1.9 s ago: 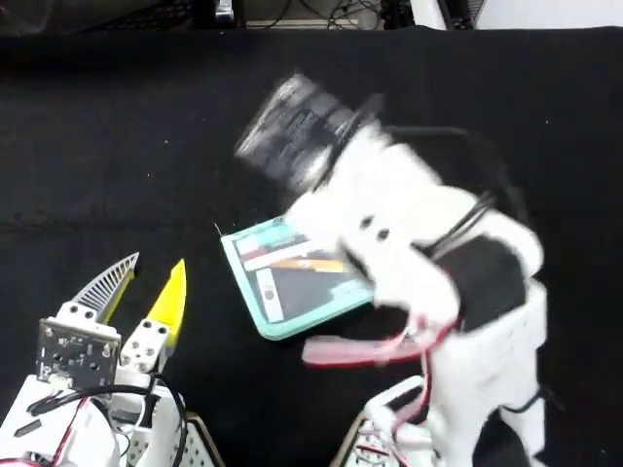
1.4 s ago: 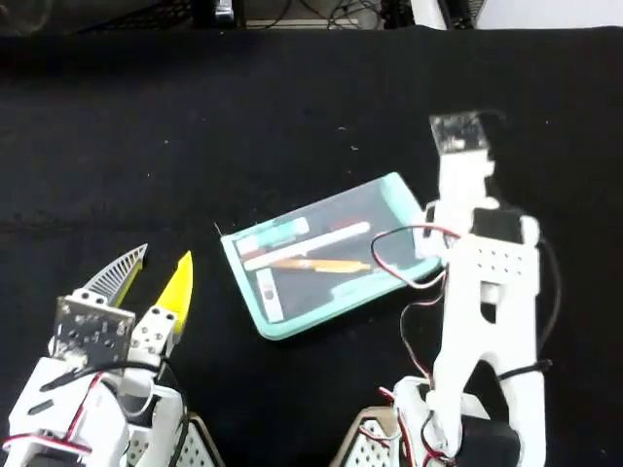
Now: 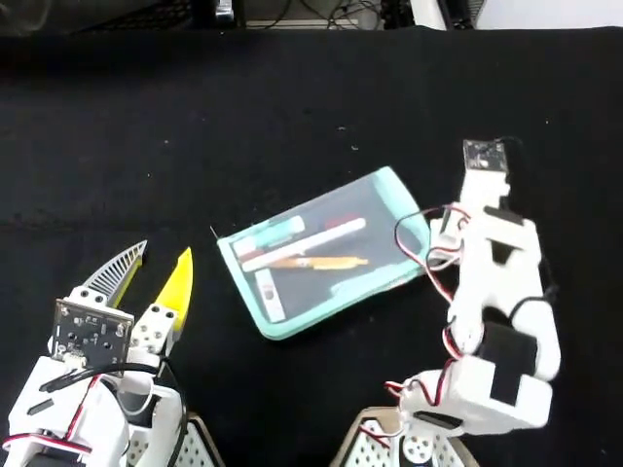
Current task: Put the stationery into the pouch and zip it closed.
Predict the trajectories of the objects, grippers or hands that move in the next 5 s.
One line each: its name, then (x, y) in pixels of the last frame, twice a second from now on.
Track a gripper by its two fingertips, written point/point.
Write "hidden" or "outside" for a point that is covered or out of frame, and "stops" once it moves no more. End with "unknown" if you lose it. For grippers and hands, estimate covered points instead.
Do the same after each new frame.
translucent teal zipper pouch: (324, 253) (293, 255) (294, 259) (294, 259) (293, 258) (292, 256) (278, 245) (237, 232) (179, 226) (250, 237) (263, 235)
left gripper: (146, 240)/(190, 247) (146, 238)/(189, 245) (144, 233)/(188, 240) (144, 233)/(188, 240) (144, 233)/(188, 240) (144, 233)/(188, 240) (152, 230)/(194, 235) (154, 223)/(195, 231) (156, 216)/(198, 225) (109, 197)/(151, 194) (89, 234)/(133, 234)
right gripper: (426, 254)/(461, 251) (393, 249)/(428, 238) (394, 260)/(430, 248) (395, 268)/(430, 258) (392, 266)/(421, 260) (393, 256)/(405, 253) (372, 232)/(381, 227) (288, 221)/(295, 214) (213, 245)/(217, 237) (242, 247)/(245, 239) (241, 242)/(244, 235)

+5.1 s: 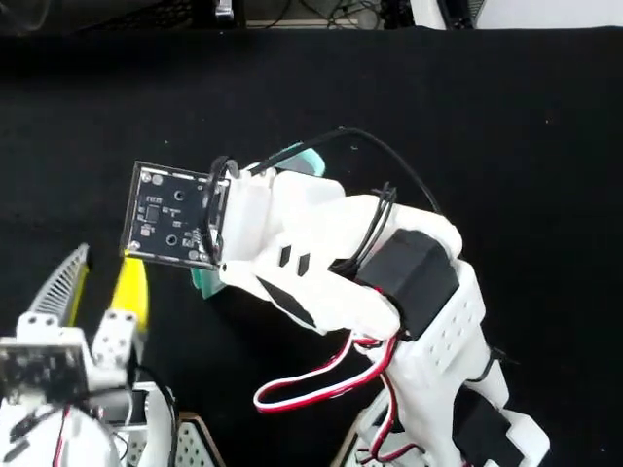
translucent teal zipper pouch: (263, 233) (263, 232) (257, 220) (261, 212) (264, 209) (264, 209) (265, 208) (261, 208) (258, 207) (262, 207) (263, 209)
left gripper: (86, 244)/(131, 246) (165, 259)/(223, 282) (190, 233)/(234, 241) (215, 226)/(239, 231) (226, 227)/(240, 233) (225, 227)/(240, 234) (225, 228)/(240, 234) (221, 227)/(236, 234) (218, 227)/(233, 233) (224, 228)/(238, 233) (226, 228)/(241, 235)
right gripper: (239, 241)/(242, 233) (239, 241)/(242, 233) (247, 227)/(250, 220) (253, 228)/(269, 207) (252, 231)/(275, 201) (247, 231)/(271, 199) (242, 231)/(266, 198) (237, 227)/(256, 198) (235, 222)/(249, 199) (246, 215)/(255, 202) (249, 222)/(279, 183)

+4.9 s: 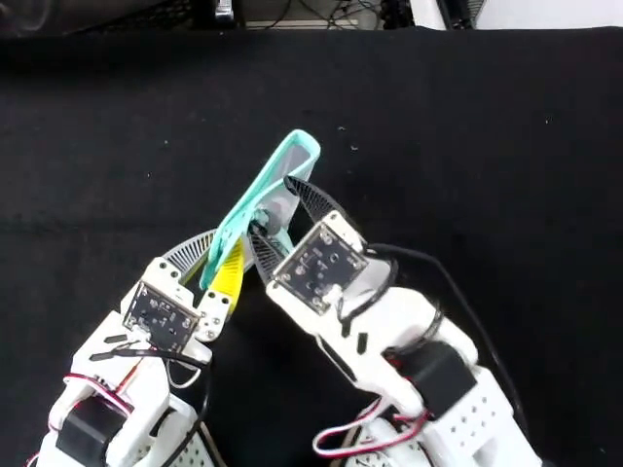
right gripper: (250, 224)/(285, 178) (244, 216)/(254, 201) (263, 208)/(275, 197) (263, 239)/(287, 207) (240, 240)/(263, 204) (244, 231)/(262, 200) (258, 219)/(274, 191) (273, 203)/(284, 176) (289, 193)/(302, 163) (338, 133)/(359, 108) (359, 129)/(388, 103)

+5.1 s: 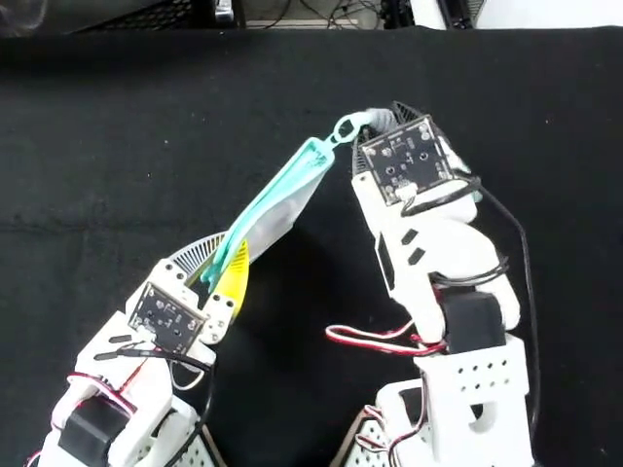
translucent teal zipper pouch: (273, 209) (271, 209) (237, 193) (180, 167) (142, 150) (181, 172) (208, 187) (216, 193) (276, 234) stops
left gripper: (233, 232)/(246, 238) (232, 231)/(246, 238) (203, 209)/(216, 215) (155, 173)/(166, 178) (135, 147)/(145, 151) (228, 161)/(238, 165) (280, 172)/(290, 176) (273, 178)/(282, 183) (255, 183)/(288, 195) (187, 218)/(222, 232) (107, 265)/(136, 270)
right gripper: (363, 128)/(394, 102) (334, 197)/(368, 167) (339, 241)/(373, 217) (368, 269)/(399, 255) (390, 292)/(421, 286) stops

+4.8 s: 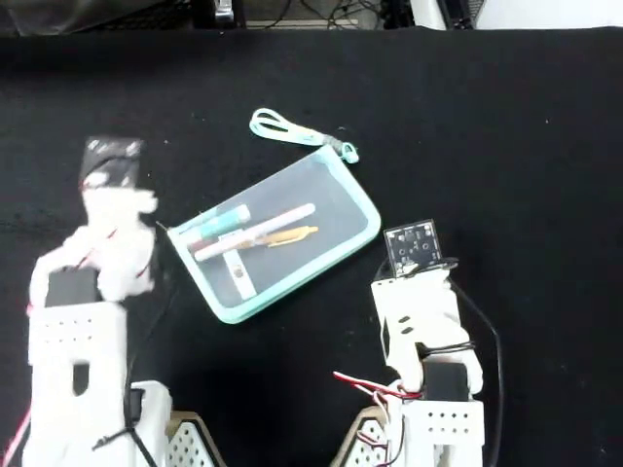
left gripper: (107, 251)/(141, 257) (107, 287)/(129, 290) (116, 306)/(130, 308) (123, 311)/(133, 311) stops
right gripper: (391, 292)/(421, 286) (391, 292)/(421, 286) (392, 292)/(416, 287) (395, 295)/(410, 292) (402, 302)/(412, 301) (405, 305)/(415, 305) stops

